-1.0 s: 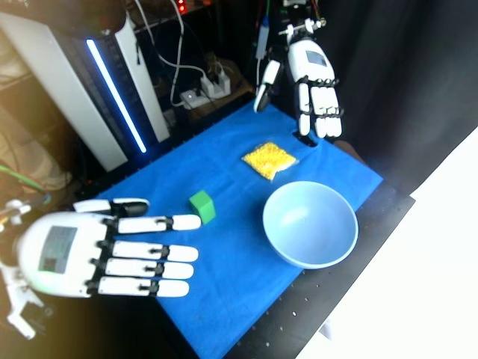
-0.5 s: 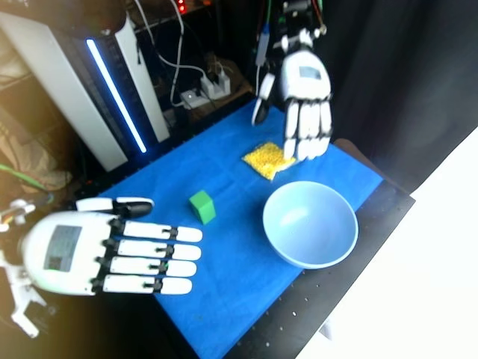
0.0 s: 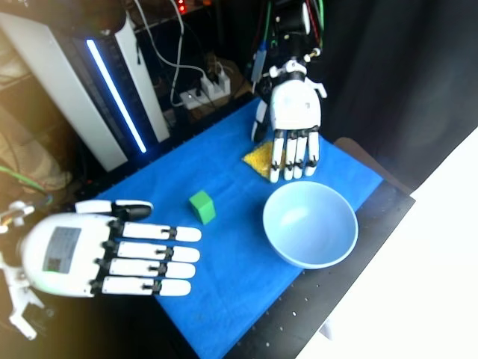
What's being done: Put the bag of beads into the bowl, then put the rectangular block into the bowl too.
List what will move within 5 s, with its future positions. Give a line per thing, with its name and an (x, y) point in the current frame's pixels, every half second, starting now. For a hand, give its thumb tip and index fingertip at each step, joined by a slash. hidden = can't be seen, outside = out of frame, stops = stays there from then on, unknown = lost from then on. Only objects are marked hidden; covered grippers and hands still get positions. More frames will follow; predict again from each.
bag of yellow beads: (270, 160) (275, 150) (292, 121) (302, 187) (313, 233) (304, 233) (304, 233) (304, 233) (304, 233) (304, 233) hidden
green rectangular block: (202, 206) (202, 206) (202, 206) (202, 206) (202, 206) (202, 206) (202, 206) (203, 207) (205, 207) (236, 167) (306, 193)
left robot hand: (150, 208)/(200, 235) (152, 209)/(200, 232) (155, 210)/(202, 236) (165, 212)/(215, 234) (165, 211)/(215, 229) (170, 188)/(222, 200) (182, 185)/(233, 193) (192, 198)/(235, 207) (196, 200)/(226, 210) (215, 161)/(260, 173) (285, 187)/(329, 206)
right robot hand: (255, 141)/(273, 181) (265, 145)/(278, 166) (282, 114)/(301, 130) (295, 177)/(326, 202) (282, 169)/(361, 215) (267, 125)/(319, 142) (255, 113)/(305, 122) (258, 113)/(311, 118) (256, 114)/(308, 120) (258, 116)/(308, 125) (259, 117)/(309, 124)

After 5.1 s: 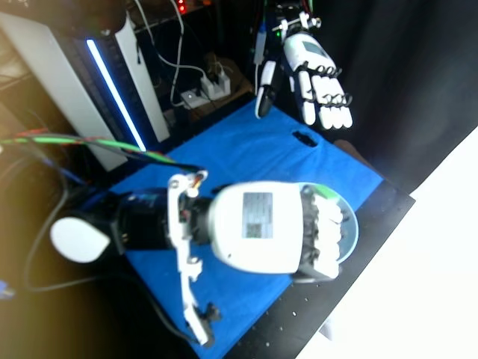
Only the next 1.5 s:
green rectangular block: (322, 202) (314, 207) (305, 212) (300, 215)
left robot hand: (301, 196)/(344, 215) (266, 186)/(323, 197) (231, 175)/(302, 178) (210, 169)/(289, 167)
right robot hand: (259, 117)/(309, 123) (256, 107)/(312, 105) (253, 97)/(314, 87) (251, 91)/(316, 76)

